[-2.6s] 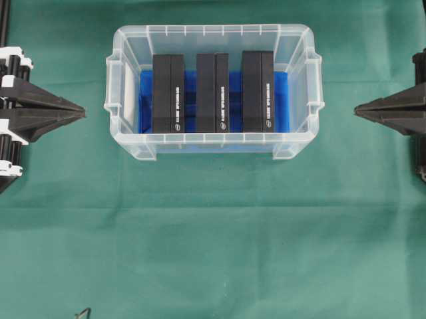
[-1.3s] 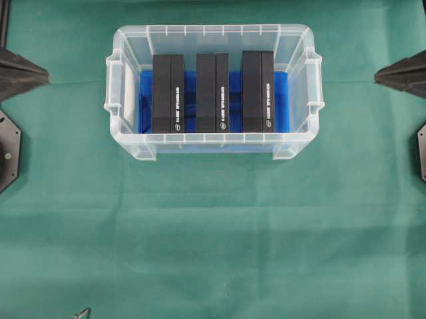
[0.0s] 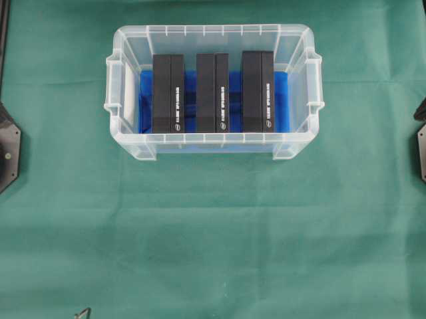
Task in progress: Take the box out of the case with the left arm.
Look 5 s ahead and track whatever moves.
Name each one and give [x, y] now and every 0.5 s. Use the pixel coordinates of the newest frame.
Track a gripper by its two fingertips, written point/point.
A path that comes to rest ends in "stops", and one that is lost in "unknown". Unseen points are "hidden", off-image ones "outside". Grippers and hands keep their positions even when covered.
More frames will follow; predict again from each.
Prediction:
robot's left gripper: [7, 118]/[8, 123] outside outside [1, 65]/[6, 65] outside/[13, 67] outside/[31, 69] outside/[36, 68] [29, 64]/[84, 67] [99, 63]/[153, 68] [166, 60]/[220, 63] [193, 62]/[245, 66]

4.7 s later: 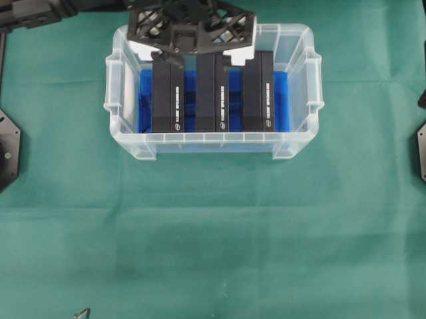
robot's left gripper: [180, 59]/[233, 62] [195, 64]/[247, 68] [196, 65]/[247, 70] [195, 66]/[247, 70] [195, 66]/[247, 70] [196, 66]/[247, 70] [192, 76]/[241, 80] [191, 83]/[237, 86] [193, 83]/[238, 85] [191, 85]/[236, 88] [191, 87]/[234, 89]

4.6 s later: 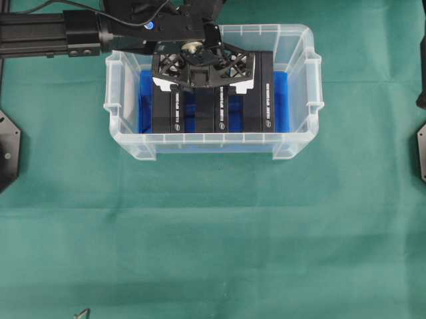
black camera box: [211, 95] [209, 94] [210, 94] [213, 89] [213, 75] [205, 63] [203, 61] [203, 61] [203, 61] [207, 77] [209, 129]
robot's left gripper: [191, 86]/[235, 88] [195, 88]/[230, 89] [197, 89]/[230, 89] [199, 81]/[234, 81] [197, 56]/[237, 58] [185, 37]/[228, 38] [185, 37]/[228, 39] [185, 37]/[228, 39] [185, 37]/[228, 38] [187, 46]/[230, 47] [193, 104]/[237, 107]

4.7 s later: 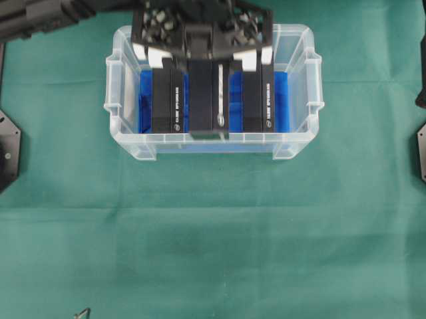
black camera box: [209, 86] [210, 155] [210, 212] [208, 222] [206, 221] [201, 220] [204, 223] [204, 227] [207, 224] stops
robot's left gripper: [190, 67]/[234, 69] [192, 131]/[237, 134] [189, 196]/[235, 200] [188, 199]/[233, 203] [190, 205]/[229, 208] [187, 212]/[222, 212] [189, 214]/[224, 215] [190, 218]/[224, 221] [184, 219]/[231, 220] [179, 216]/[227, 217] [174, 196]/[228, 198]

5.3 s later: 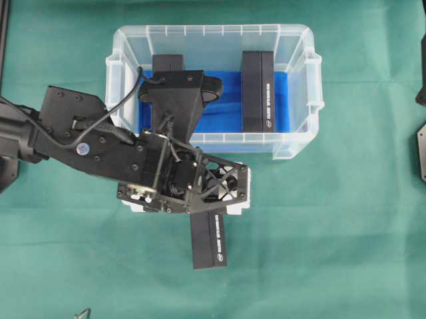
robot's left gripper: [173, 193]/[228, 195] [132, 201]/[187, 205] [61, 194]/[115, 201] [18, 182]/[69, 191] [23, 171]/[74, 177] [34, 123]/[84, 128] [33, 91]/[83, 95] [33, 91]/[84, 94] [43, 89]/[93, 93] [102, 78]/[153, 84] [143, 77]/[195, 82]

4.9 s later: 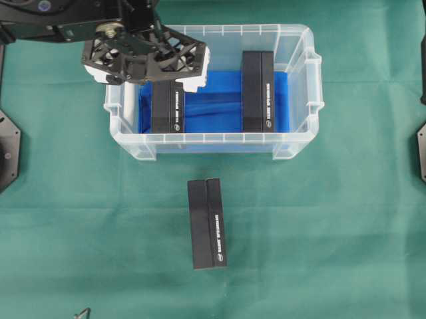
robot's left gripper: [140, 77]/[191, 83] [148, 78]/[199, 83] [148, 79]/[199, 83] [148, 79]/[199, 83] [148, 79]/[199, 84] [144, 81]/[195, 86] [144, 89]/[191, 95] [145, 90]/[191, 94] [145, 91]/[190, 94] [142, 93]/[187, 97] [154, 97]/[187, 97]

